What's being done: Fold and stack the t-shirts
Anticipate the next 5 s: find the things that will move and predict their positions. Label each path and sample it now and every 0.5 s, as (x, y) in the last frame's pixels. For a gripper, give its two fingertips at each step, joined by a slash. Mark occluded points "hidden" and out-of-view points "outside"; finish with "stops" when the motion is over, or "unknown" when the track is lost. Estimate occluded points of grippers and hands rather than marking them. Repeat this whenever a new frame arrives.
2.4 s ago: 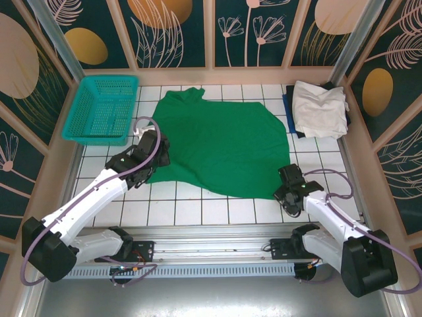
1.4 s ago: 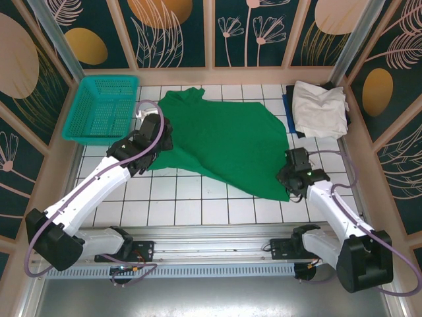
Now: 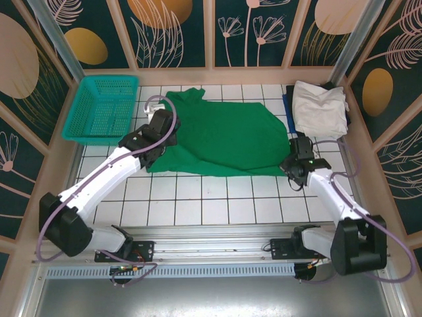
green t-shirt: (216, 136) (216, 135) (216, 134) (216, 133) (216, 133) (216, 134) (216, 134) (215, 137) (214, 141) (213, 146) (212, 153)
left gripper: (173, 143)/(175, 141) (172, 138)/(174, 135) (172, 133)/(173, 130) (170, 131)/(173, 128) (169, 142)/(174, 139) (164, 166)/(169, 163) (159, 171)/(165, 168) (153, 166)/(159, 162) (162, 155)/(168, 150) (164, 166)/(169, 160) (171, 144)/(176, 139)
right gripper: (281, 165)/(282, 168) (279, 156)/(281, 159) (277, 148)/(279, 150) (275, 143)/(277, 146) (273, 158)/(277, 162) (275, 162)/(279, 167) (274, 159)/(278, 164) (272, 162)/(276, 166) (271, 158)/(276, 163) (273, 157)/(277, 162) (270, 143)/(274, 148)

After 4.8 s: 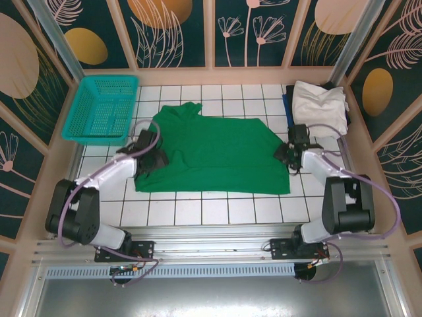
left gripper: (162, 166)/(167, 161) (184, 110)/(189, 106) (183, 113)/(187, 109) (182, 116)/(186, 112) (182, 117)/(186, 113) (182, 117)/(186, 113) (181, 117)/(185, 113) (181, 116)/(184, 112) (181, 116)/(185, 112) (182, 113)/(185, 109) (183, 111)/(186, 107)
right gripper: (274, 155)/(279, 160) (264, 124)/(268, 129) (251, 133)/(253, 137) (237, 142)/(239, 146) (247, 139)/(247, 145) (245, 138)/(246, 144) (249, 138)/(250, 142) (256, 132)/(257, 136) (253, 159)/(254, 165) (250, 155)/(251, 161) (248, 152)/(250, 157)

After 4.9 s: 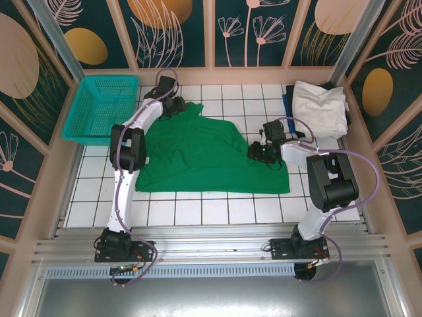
green t-shirt: (206, 156) (206, 156) (208, 155) (210, 149) (213, 166) (213, 154) (214, 167) stops
left gripper: (183, 111)/(186, 106) (183, 110)/(184, 108) (182, 108)/(183, 106) (168, 100)/(169, 98) (160, 157)/(161, 155) (159, 124)/(160, 122) (155, 172)/(156, 170) stops
right gripper: (248, 152)/(249, 157) (251, 153)/(252, 156) (261, 134)/(262, 137) (272, 125)/(274, 128) (277, 147)/(278, 150) (279, 127)/(280, 130) (280, 153)/(281, 155) (279, 153)/(281, 157) stops

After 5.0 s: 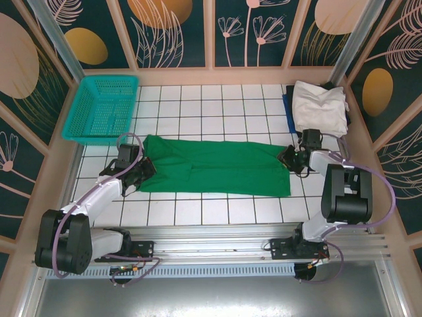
left gripper: (154, 174)/(156, 172) (154, 155)/(156, 153) (153, 171)/(154, 168) (152, 169)/(152, 164) (152, 166)/(150, 158) (154, 171)/(151, 163) stops
right gripper: (278, 156)/(280, 158) (283, 133)/(284, 135) (272, 163)/(275, 166) (275, 161)/(278, 166) (263, 159)/(266, 165) (212, 165)/(214, 173) (179, 174)/(183, 182) (172, 176)/(178, 184) (174, 175)/(180, 183) stops

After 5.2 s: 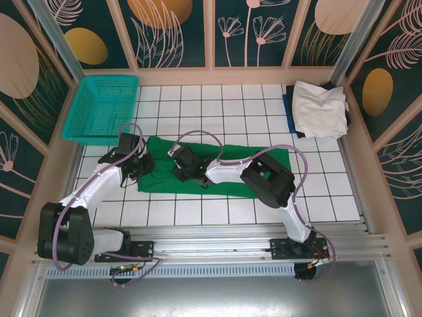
left gripper: (154, 169)/(152, 162) (154, 172)/(153, 165) (155, 175)/(153, 168) (156, 174)/(156, 167) (160, 165)/(160, 159) (163, 156)/(165, 151) (163, 154)/(166, 149) (167, 170)/(169, 164) (165, 175)/(166, 169) (167, 183)/(168, 176) (171, 189)/(173, 182)
right gripper: (173, 172)/(179, 180) (176, 177)/(183, 184) (180, 181)/(186, 189) (193, 180)/(199, 187) (223, 168)/(227, 174) (252, 156)/(254, 162) (260, 153)/(262, 159) (267, 158)/(270, 164) stops

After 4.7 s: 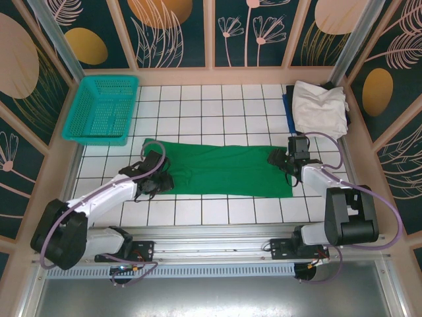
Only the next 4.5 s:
green t-shirt: (214, 170) (214, 170) (214, 170) (214, 170) (214, 170) (218, 162) (221, 158) (225, 155) (226, 155) (223, 157)
left gripper: (171, 189)/(172, 182) (172, 189)/(173, 181) (173, 188)/(174, 181) (174, 188)/(175, 180) (179, 161)/(179, 154) (185, 143)/(185, 136) (190, 129)/(190, 122) (194, 116)/(194, 108) (204, 115)/(202, 108) (216, 107)/(215, 100)
right gripper: (268, 158)/(270, 164) (268, 158)/(271, 164) (268, 159)/(271, 165) (268, 160)/(271, 166) (258, 158)/(261, 164) (262, 164)/(264, 170) (253, 170)/(255, 176) (243, 176)/(246, 182) (233, 182)/(236, 190) (198, 183)/(200, 192)

